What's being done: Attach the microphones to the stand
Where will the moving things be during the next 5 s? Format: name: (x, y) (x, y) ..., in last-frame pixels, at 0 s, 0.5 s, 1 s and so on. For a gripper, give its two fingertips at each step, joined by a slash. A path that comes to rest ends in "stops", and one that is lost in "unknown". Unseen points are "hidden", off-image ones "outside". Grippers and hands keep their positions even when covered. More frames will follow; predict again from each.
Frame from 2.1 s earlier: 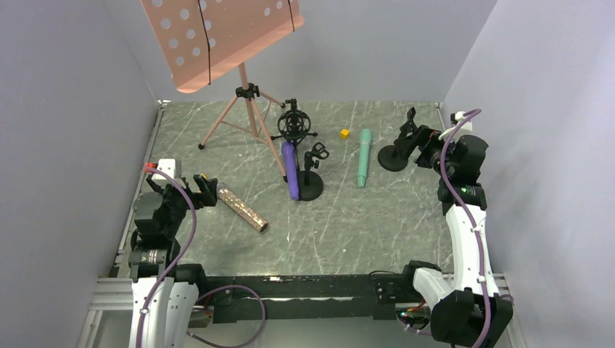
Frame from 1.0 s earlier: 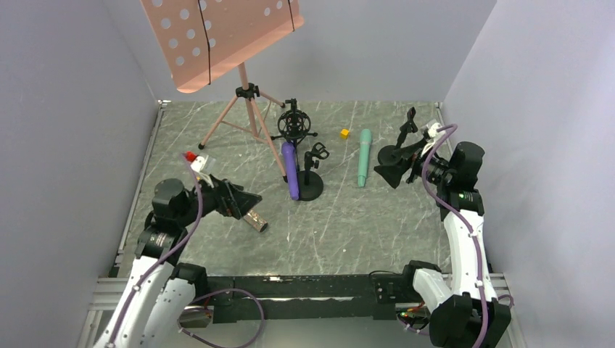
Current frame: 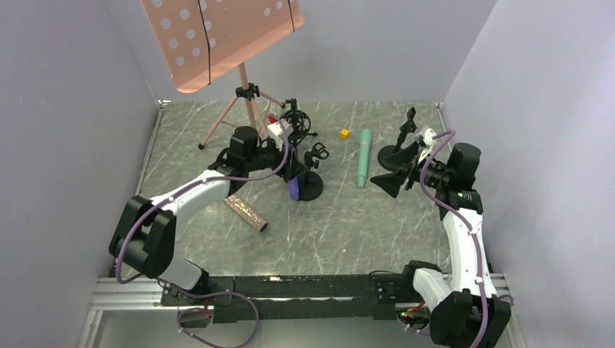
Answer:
black round-base microphone stand: (310, 176) (310, 176) (310, 176) (310, 176) (313, 177) (318, 192) (321, 207) stops
robot's left gripper: (296, 156)/(308, 168) (305, 153)/(312, 161) (309, 155)/(313, 160) (309, 155)/(314, 161) (312, 155)/(315, 159) (315, 165)/(318, 169) (324, 191)/(327, 196) (312, 182)/(325, 201) (272, 186)/(294, 196) (274, 189)/(295, 187) (289, 186)/(304, 184)

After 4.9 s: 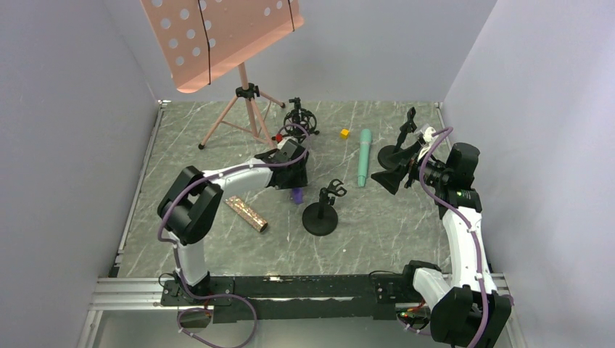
purple microphone: (293, 173) (294, 173) (291, 183) (280, 183) (290, 152) (336, 142) (343, 142) (345, 138) (345, 144) (335, 151) (327, 155)
robot's left gripper: (288, 186)/(304, 184) (288, 188)/(300, 187) (285, 197)/(293, 197) (273, 201)/(281, 202) (289, 172)/(295, 176) (331, 163)/(336, 169) (335, 166)/(340, 171) (321, 163)/(337, 182) (284, 194)/(300, 216) (282, 202)/(298, 221) (283, 203)/(298, 222)
robot's right gripper: (372, 174)/(387, 157) (372, 174)/(387, 157) (372, 174)/(387, 157) (371, 180)/(384, 161) (350, 173)/(354, 148) (332, 150)/(334, 134) (330, 136)/(329, 131) (332, 137)/(332, 131) (329, 148)/(330, 138) (315, 163)/(315, 151) (310, 165)/(309, 153)

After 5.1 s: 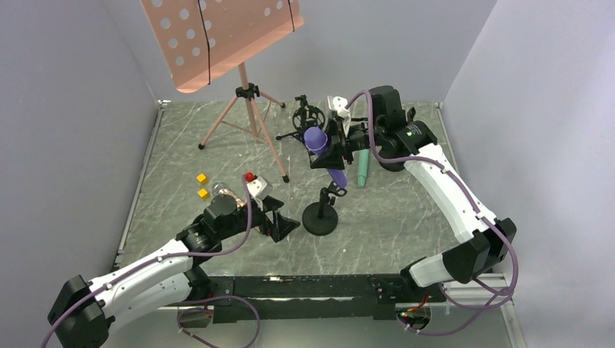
robot's left gripper: (283, 203)/(299, 222) (296, 175)/(310, 197) (325, 170)/(337, 190) (309, 169)/(324, 192) (285, 200)/(302, 219) (295, 196)/(311, 218) (307, 195)/(322, 217) (316, 196)/(327, 212) (316, 195)/(329, 212) (295, 178)/(313, 201) (326, 165)/(338, 188)
robot's right gripper: (310, 165)/(309, 154) (314, 169)/(312, 157) (312, 169)/(309, 159) (313, 155)/(312, 145) (307, 158)/(306, 148) (306, 168)/(304, 158) (308, 173)/(306, 162) (311, 178)/(308, 167) (310, 177)/(307, 167) (309, 165)/(306, 154) (310, 173)/(307, 164)

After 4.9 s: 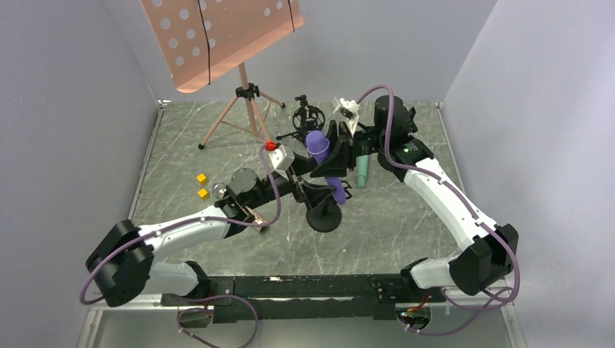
purple microphone: (326, 164) (328, 166) (329, 165) (310, 164) (306, 158) (311, 153) (309, 156) (306, 157) (294, 162) (284, 170) (301, 159)
robot's left gripper: (323, 164)/(336, 187) (337, 167)/(344, 186) (342, 174)/(344, 182) (325, 173)/(328, 182) (320, 161)/(323, 170) (326, 159)/(329, 168) (312, 139)/(320, 162) (320, 152)/(322, 157) (301, 160)/(304, 170) (296, 164)/(301, 174) (314, 149)/(318, 158)
robot's right gripper: (310, 173)/(307, 164) (312, 174)/(308, 165) (314, 173)/(310, 164) (336, 172)/(331, 146) (324, 193)/(317, 171) (318, 185)/(315, 177) (317, 189)/(314, 182) (317, 189)/(314, 182) (351, 177)/(354, 153) (353, 182)/(353, 181) (348, 189)/(348, 189)

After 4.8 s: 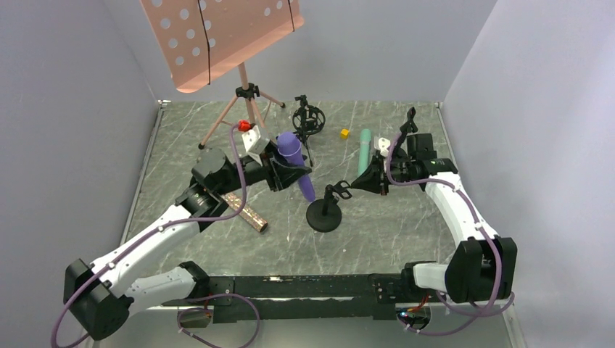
purple microphone: (296, 163) (314, 149) (330, 151) (331, 154) (331, 161) (331, 165) (334, 171) (337, 176) (339, 181) stops
robot's left gripper: (306, 158)/(311, 168) (325, 143)/(329, 152) (341, 145)/(344, 153) (341, 149)/(345, 156) (339, 155)/(342, 163) (340, 161)/(343, 169) (341, 171)/(344, 179) (345, 179)/(348, 187) (336, 184)/(346, 199) (321, 182)/(334, 201) (277, 193)/(295, 211)
robot's right gripper: (351, 186)/(351, 185) (347, 192)/(347, 189) (347, 194)/(347, 187) (347, 194)/(347, 187) (348, 195)/(348, 186) (355, 197)/(355, 186) (362, 192)/(363, 179) (361, 192)/(362, 178) (359, 198)/(361, 178) (353, 199)/(354, 177) (338, 205)/(337, 182)

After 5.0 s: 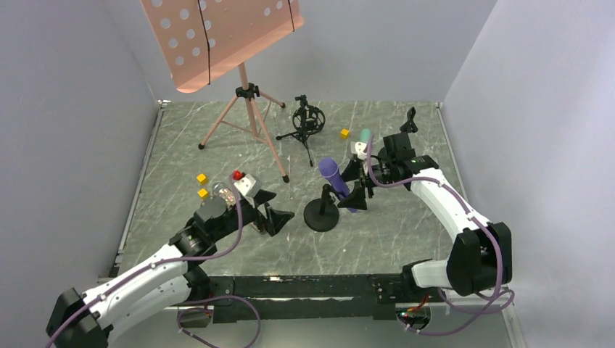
purple microphone: (337, 183) (340, 170) (350, 132) (354, 124) (357, 123) stops
black round-base microphone stand: (324, 209) (334, 197) (346, 161) (347, 150) (345, 146) stops
robot's left gripper: (276, 194)/(293, 212) (263, 202)/(282, 216) (261, 203)/(281, 217) (259, 201)/(280, 214) (253, 201)/(275, 211) (245, 199)/(270, 203) (246, 201)/(270, 204) (277, 161)/(297, 157) (294, 134)/(312, 121) (294, 130)/(309, 118) (300, 124)/(309, 116)
robot's right gripper: (337, 205)/(336, 182) (335, 194)/(335, 183) (345, 140)/(350, 132) (343, 124)/(350, 118) (344, 132)/(358, 117) (360, 136)/(377, 113) (356, 153)/(369, 138) (354, 153)/(365, 139) stops

